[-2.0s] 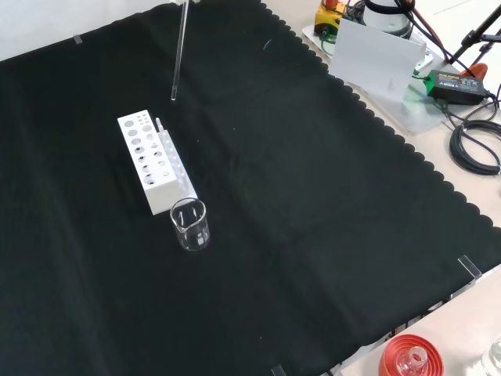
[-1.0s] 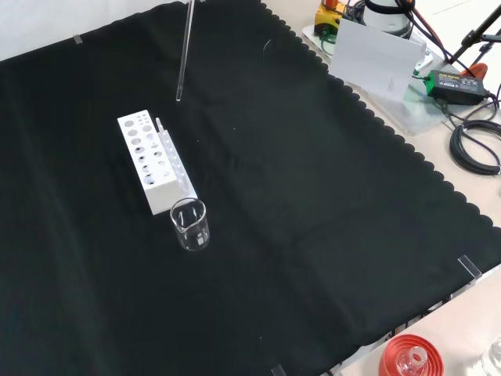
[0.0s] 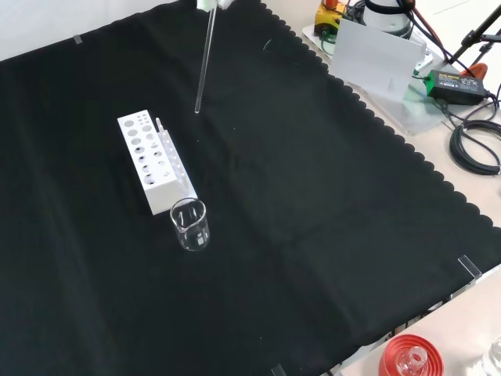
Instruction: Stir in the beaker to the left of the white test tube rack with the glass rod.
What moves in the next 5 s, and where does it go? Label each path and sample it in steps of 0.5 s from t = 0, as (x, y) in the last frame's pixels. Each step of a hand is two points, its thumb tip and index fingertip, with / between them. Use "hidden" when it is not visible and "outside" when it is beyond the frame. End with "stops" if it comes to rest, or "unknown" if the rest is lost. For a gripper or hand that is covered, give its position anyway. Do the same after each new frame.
glass stirring rod: (209, 38) (209, 59) (208, 82) (201, 100) (193, 113) (180, 132) (169, 144) (171, 147) (178, 160) (183, 174) (183, 184)
white five-fingered robot hand: (222, 5)/(207, 8) (222, 23)/(207, 27) (219, 44)/(204, 50) (211, 64)/(196, 71) (201, 79)/(187, 87) (187, 101)/(173, 109) (175, 116)/(161, 125) (176, 121)/(163, 130) (182, 136)/(169, 145) (186, 151)/(173, 160) (186, 161)/(174, 170)

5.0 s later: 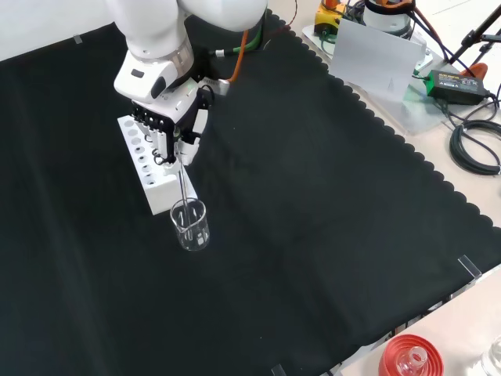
glass stirring rod: (183, 184) (171, 189) (167, 179) (179, 175) (194, 181) (192, 182) (185, 181) (186, 183) (180, 190) (179, 183) (194, 177)
white five-fingered robot hand: (186, 161)/(174, 170) (173, 166)/(160, 175) (168, 157)/(155, 166) (182, 152)/(168, 161) (198, 159)/(186, 168) (196, 160)/(184, 169) (188, 158)/(176, 166) (189, 161)/(177, 169) (182, 168)/(170, 176) (181, 161)/(169, 170) (197, 155)/(185, 165)

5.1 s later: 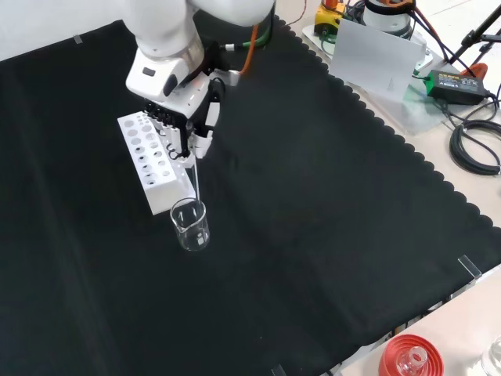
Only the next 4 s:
glass stirring rod: (196, 176) (190, 180) (184, 184) (180, 185) (188, 180) (193, 181) (192, 185) (187, 187) (179, 186)
white five-fingered robot hand: (200, 154)/(189, 164) (193, 158)/(182, 167) (186, 161)/(175, 170) (182, 163)/(170, 172) (191, 157)/(180, 166) (196, 159)/(184, 168) (195, 163)/(184, 173) (190, 165)/(178, 174) (182, 164)/(170, 173)

